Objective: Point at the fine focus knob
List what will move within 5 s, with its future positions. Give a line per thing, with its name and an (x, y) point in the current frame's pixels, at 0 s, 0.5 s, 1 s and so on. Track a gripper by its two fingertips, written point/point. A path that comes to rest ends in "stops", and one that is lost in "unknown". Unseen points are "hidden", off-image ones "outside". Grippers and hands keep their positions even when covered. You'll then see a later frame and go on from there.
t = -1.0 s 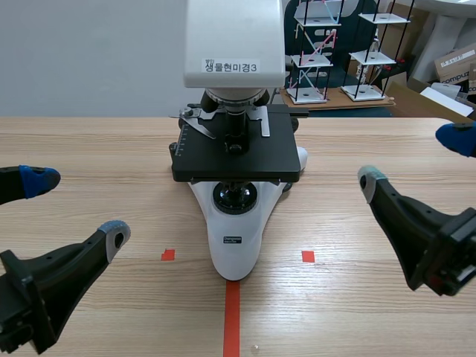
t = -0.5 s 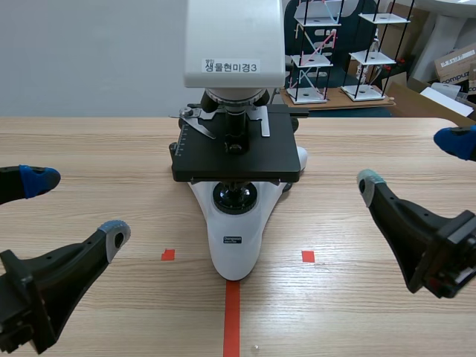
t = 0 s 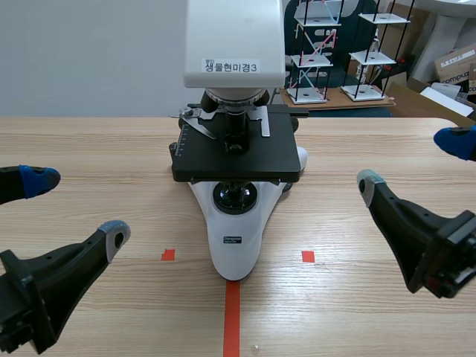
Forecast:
robot's right gripper: (376, 183)/(449, 141) (376, 183)/(449, 141) (376, 185)/(447, 142) (467, 164)/(467, 164) outside outside (407, 110)/(407, 110) (356, 110)/(356, 110) (346, 114)/(347, 114) stops

